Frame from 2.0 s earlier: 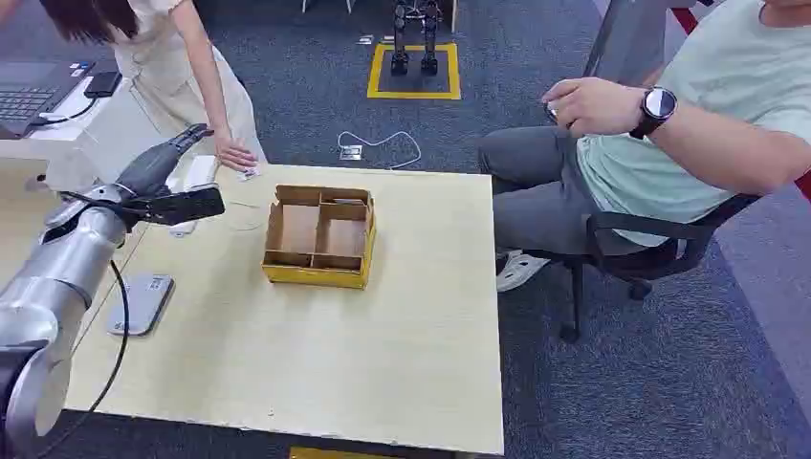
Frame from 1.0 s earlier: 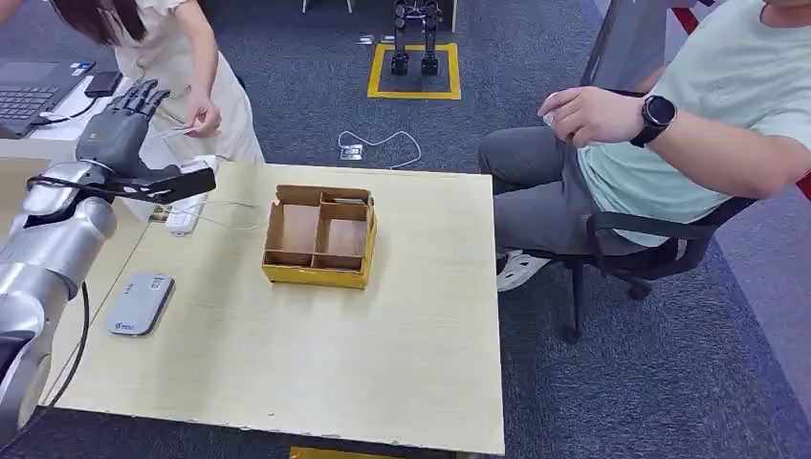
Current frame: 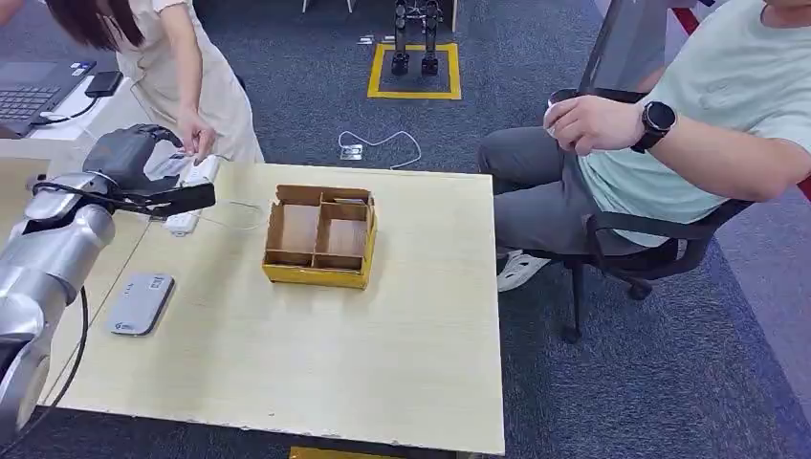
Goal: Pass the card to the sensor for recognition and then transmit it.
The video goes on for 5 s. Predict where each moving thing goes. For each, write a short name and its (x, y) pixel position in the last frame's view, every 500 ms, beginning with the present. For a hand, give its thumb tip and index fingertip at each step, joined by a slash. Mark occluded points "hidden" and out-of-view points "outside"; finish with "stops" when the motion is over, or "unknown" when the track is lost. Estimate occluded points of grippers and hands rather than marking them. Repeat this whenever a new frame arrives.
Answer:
white card: (172, 165) (166, 161) (163, 161) (161, 166) (138, 189) (110, 230) (111, 253) (121, 270) (130, 288) (136, 298) (137, 299)
left robot hand: (177, 177)/(181, 143) (169, 162)/(171, 152) (165, 160)/(167, 151) (163, 166)/(166, 156) (143, 189)/(146, 179) (114, 231)/(117, 221) (113, 254)/(117, 244) (124, 270)/(126, 260) (134, 287)/(136, 277) (141, 297)/(142, 287) (142, 298)/(144, 288)
human hand (woman) on the left: (189, 151)/(198, 161) (181, 164)/(196, 174) (233, 158)/(242, 166) (234, 169)/(247, 172) (233, 169)/(246, 172) (234, 169)/(246, 173) (234, 169)/(247, 174) outside outside outside outside
human hand (man with watch) on the right: (556, 110)/(545, 124) (556, 110)/(545, 126) (555, 113)/(541, 124) (584, 143)/(569, 156) (609, 164)/(593, 178) (617, 176)/(601, 188) (617, 191)/(601, 202) (610, 198)/(594, 209) (603, 206)/(587, 216) (598, 215)/(581, 226) (593, 229)/(578, 240)

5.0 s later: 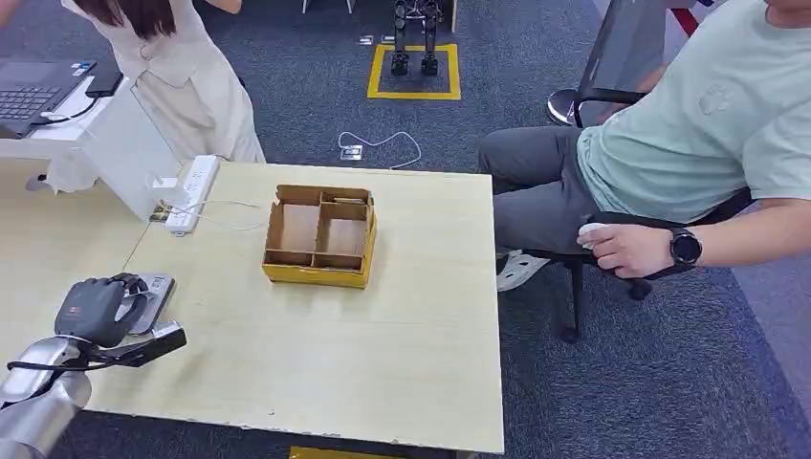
white card: (137, 299) (150, 303) (152, 306) (152, 306) (148, 296) (127, 250) (123, 207) (124, 166) (150, 137) (220, 125) (236, 147)
left robot hand: (142, 298)/(144, 288) (156, 309)/(156, 299) (158, 313)/(157, 302) (158, 313)/(156, 302) (153, 303)/(152, 292) (134, 252)/(132, 242) (130, 210)/(127, 200) (130, 169)/(127, 159) (140, 153)/(134, 126) (165, 183)/(153, 113) (99, 191)/(127, 110)
human hand (woman) on the left: outside outside outside outside outside (147, 42)/(147, 56) (143, 86)/(144, 98) (138, 142)/(141, 152) (157, 130)/(159, 138) (225, 114)/(231, 120) (240, 132)/(247, 138)
human hand (man with watch) on the right: (593, 229)/(578, 240) (593, 236)/(578, 249) (593, 237)/(578, 250) (589, 200)/(573, 211) (581, 161)/(565, 171) (562, 116)/(543, 125) (555, 98)/(535, 106) (552, 88)/(531, 94) (567, 84)/(547, 92) (599, 87)/(585, 95) (632, 90)/(620, 98)

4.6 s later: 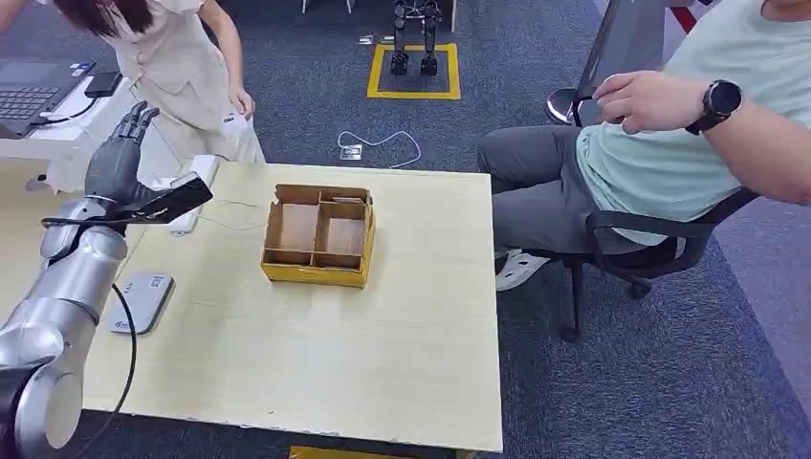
white card: (234, 123) (237, 153) (238, 171) stops
left robot hand: (170, 189)/(157, 110) (81, 191)/(119, 110) (53, 217)/(115, 135) (115, 279)/(161, 198) (193, 307)/(230, 236) (254, 309)/(281, 242) (279, 309)/(301, 243) (288, 306)/(308, 241) (291, 300)/(310, 236) (292, 293)/(309, 230) (282, 283)/(296, 219)
human hand (woman) on the left: (238, 110)/(246, 117) (240, 137)/(247, 143) (240, 154)/(248, 159) stops
human hand (man with watch) on the right: (606, 87)/(593, 95) (638, 91)/(626, 99) (656, 92)/(644, 100) (651, 89)/(640, 98) (639, 91)/(628, 99) (625, 93)/(613, 102) (614, 98)/(600, 107) (604, 103)/(590, 112) (595, 107)/(581, 116) (587, 112)/(573, 121) (583, 118)/(569, 128)

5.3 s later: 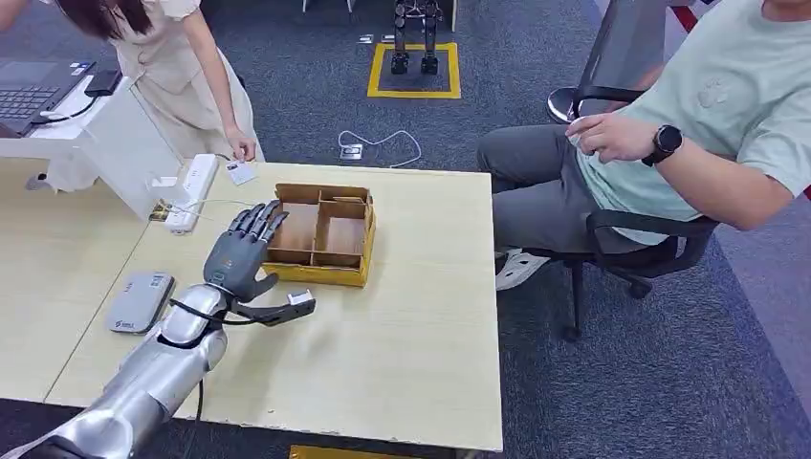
left robot hand: (276, 276)/(288, 213) (271, 279)/(279, 218) (267, 279)/(274, 216) (265, 275)/(272, 210) (260, 281)/(271, 216) (253, 296)/(271, 230) (252, 308)/(274, 241) (269, 310)/(291, 244) (284, 305)/(304, 239) (288, 298)/(306, 233) (287, 294)/(302, 229)
human hand (man with watch) on the right: (580, 122)/(566, 132) (590, 112)/(576, 122) (600, 102)/(586, 113) (606, 99)/(593, 110) (612, 99)/(599, 110) (618, 98)/(605, 109) (621, 97)/(608, 107) (612, 92)/(601, 100) (602, 96)/(589, 104) (590, 102)/(578, 110) (589, 104)/(576, 114)

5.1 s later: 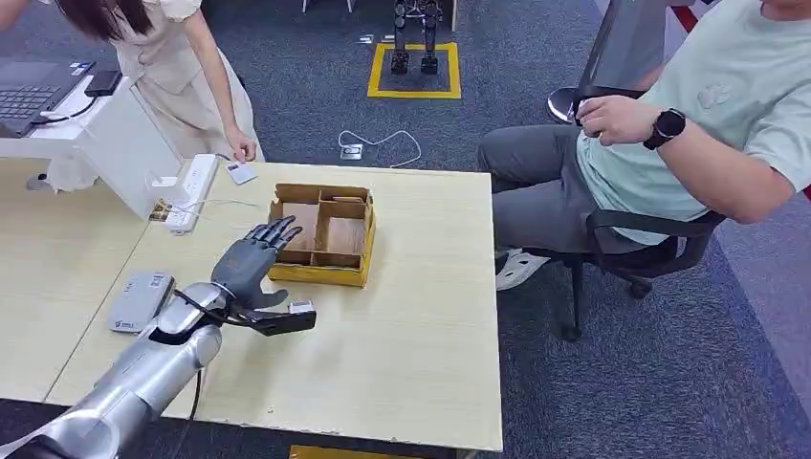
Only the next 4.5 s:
thin card: hidden hidden (281, 261) (280, 259) (278, 249) (277, 228) (261, 189) (248, 165) (243, 159) (239, 155)
left robot hand: (286, 293)/(302, 228) (283, 278)/(295, 240) (280, 268)/(286, 250) (278, 263)/(282, 251) (276, 253)/(280, 240) (274, 232)/(277, 220) (257, 192)/(259, 181) (244, 169)/(244, 157) (239, 165)/(238, 153) (236, 162)/(233, 150)
human hand (man with watch) on the right: (589, 104)/(577, 114) (591, 105)/(579, 116) (595, 94)/(582, 105) (599, 80)/(585, 90) (594, 68)/(578, 79) (573, 62)/(557, 72) (564, 63)/(547, 74) stops

